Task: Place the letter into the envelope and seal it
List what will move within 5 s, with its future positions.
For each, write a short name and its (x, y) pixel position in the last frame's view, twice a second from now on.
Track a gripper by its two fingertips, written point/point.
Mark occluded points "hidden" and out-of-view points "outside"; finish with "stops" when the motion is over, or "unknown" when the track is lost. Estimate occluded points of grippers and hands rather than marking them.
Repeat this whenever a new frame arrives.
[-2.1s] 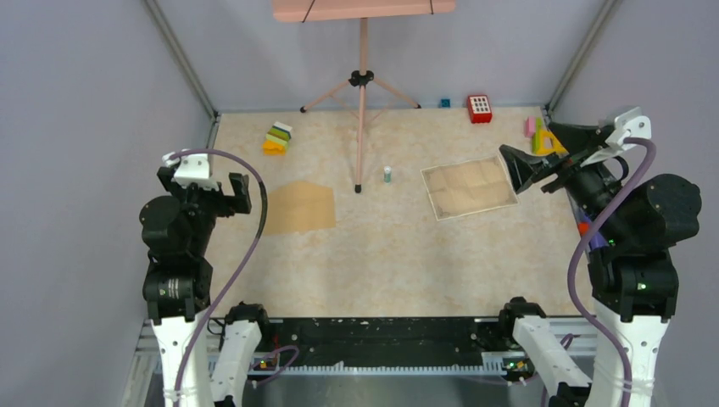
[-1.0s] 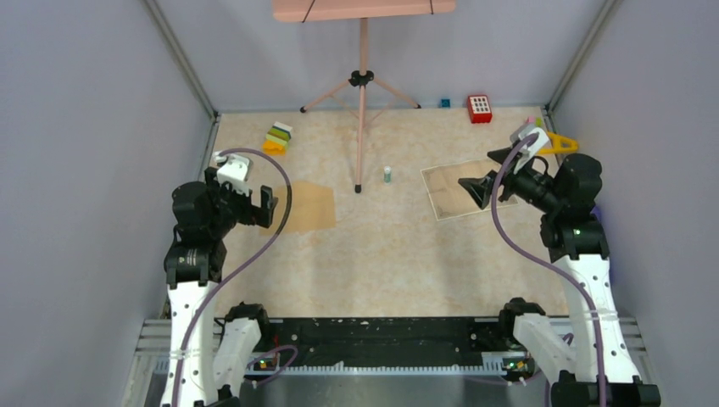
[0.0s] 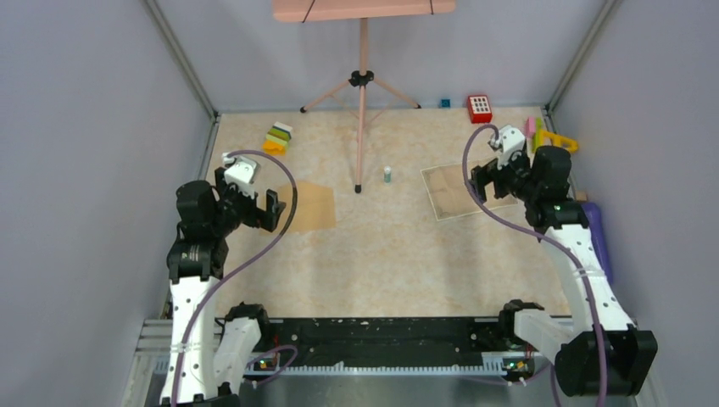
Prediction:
robot's right gripper: (466, 182)/(495, 163) (481, 229)/(502, 202) (487, 241)/(495, 211) (493, 223)/(498, 196) (499, 209)/(502, 184) (498, 205)/(499, 195) (496, 202)/(497, 201) (490, 210)/(494, 186) (493, 207)/(492, 184) (492, 199)/(492, 198) (488, 206)/(488, 205)

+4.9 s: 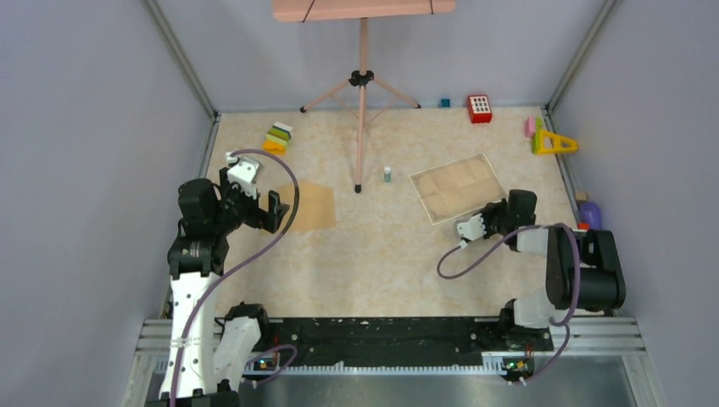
beige letter sheet: (458, 189) (460, 188) (461, 193) (460, 195) (460, 197) (459, 197) (458, 198) (457, 197) (454, 194) (437, 211) (417, 225)
robot's left gripper: (257, 190)/(287, 205) (269, 184)/(296, 202) (345, 185)/(358, 218) (395, 186)/(400, 219) (409, 180)/(412, 212) (423, 182)/(422, 209) (423, 198)/(422, 211) (423, 202)/(423, 202) (416, 190)/(416, 190) (401, 179)/(401, 179) (373, 201)/(373, 201)
robot's right gripper: (488, 205)/(488, 205) (485, 198)/(485, 197) (485, 202)/(485, 202) (485, 207)/(486, 207) (486, 209)/(486, 209) (485, 210)/(485, 210) (484, 210)/(485, 210) (484, 213)/(486, 208) (481, 226)/(486, 200) (478, 198)/(490, 163) (443, 235)/(446, 194)

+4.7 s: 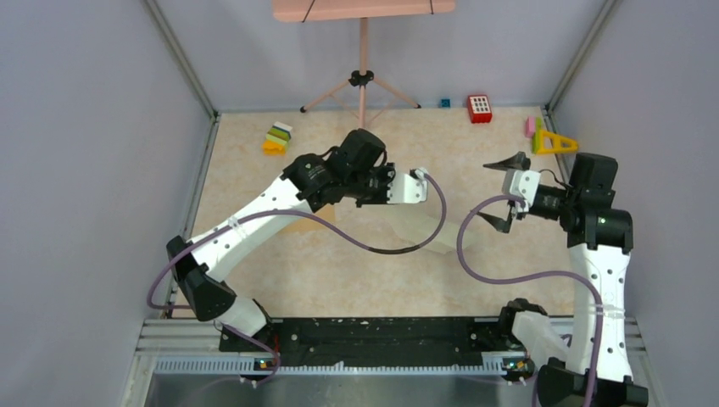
beige letter sheet: (425, 226) (411, 225) (398, 224) (397, 225) (394, 227) (404, 213) (403, 207) (404, 207) (401, 208) (396, 205) (388, 205)
robot's left gripper: (386, 191)/(386, 191) (368, 198)/(368, 198) (375, 198)/(375, 198) (372, 199)/(372, 199) (374, 176)/(373, 193) (329, 132)/(342, 179) (372, 166)/(371, 209) (376, 191)/(373, 210) (386, 190)/(382, 215) (394, 204)/(394, 204) (390, 211)/(390, 211)
robot's right gripper: (471, 209)/(482, 167) (430, 245)/(432, 207) (421, 238)/(422, 208) (420, 234)/(419, 230) (420, 232)/(420, 231) (416, 203)/(416, 202) (421, 196)/(421, 195) (419, 196)/(419, 195) (419, 196)/(419, 196) (418, 197)/(418, 197) (425, 212)/(427, 180)

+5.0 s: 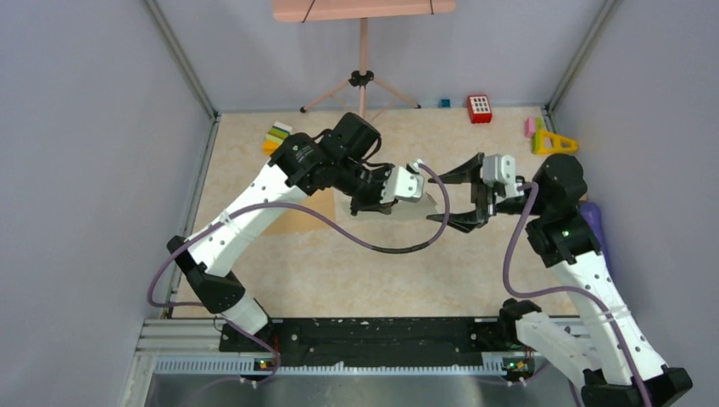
beige letter sheet: (388, 205) (388, 207) (389, 207) (393, 201) (395, 198) (398, 201) (397, 206) (395, 212) (398, 215) stops
robot's left gripper: (390, 212)/(390, 212) (391, 215)/(391, 215) (395, 197)/(391, 221) (410, 198)/(410, 199) (421, 197)/(421, 197) (429, 194)/(429, 203) (429, 174)/(431, 213) (379, 171)/(379, 211) (362, 171)/(363, 206) (368, 186)/(367, 203) (369, 183)/(364, 217)
robot's right gripper: (426, 213)/(427, 180) (419, 220)/(419, 204) (419, 210)/(419, 209) (418, 207)/(418, 206) (419, 204)/(419, 204) (419, 204)/(419, 203) (419, 203)/(419, 202) (421, 208)/(421, 207) (422, 215)/(422, 215) stops

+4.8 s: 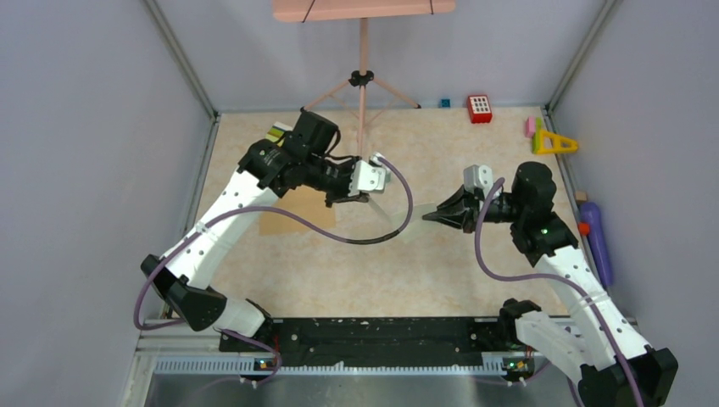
beige letter sheet: (399, 216) (399, 218) (399, 221) (399, 218) (397, 204) (394, 190) (391, 192) (393, 198) (394, 198) (391, 215) (393, 216)
robot's left gripper: (368, 197)/(367, 201) (375, 182)/(367, 222) (388, 192)/(380, 223) (384, 215)/(384, 215) (383, 212)/(383, 212) (397, 191)/(397, 191) (405, 192)/(405, 192) (407, 194)/(407, 194) (401, 177)/(406, 210) (393, 174)/(395, 213) (400, 195)/(397, 226)
robot's right gripper: (422, 215)/(422, 214) (422, 217)/(422, 216) (422, 221)/(422, 220) (422, 221)/(422, 207) (421, 213)/(429, 175) (418, 223)/(422, 186) (410, 220)/(416, 186) (411, 207)/(414, 194) (411, 212)/(411, 211) (411, 227)/(411, 227) (413, 230)/(412, 230)

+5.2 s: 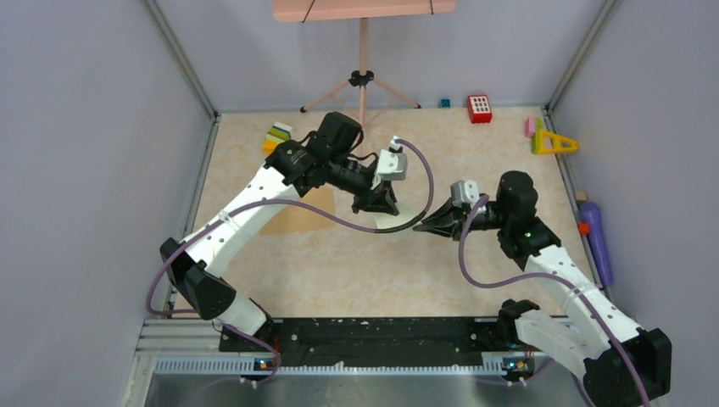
robot's right gripper: (413, 226)/(413, 226) (413, 228)/(414, 200) (413, 205)/(414, 204) (414, 204)/(414, 204) (413, 205)/(414, 202) (413, 212)/(414, 198) (413, 211)/(414, 201) (414, 208)/(414, 207) (414, 209)/(414, 207) (413, 216)/(415, 200) (414, 209)/(414, 208)

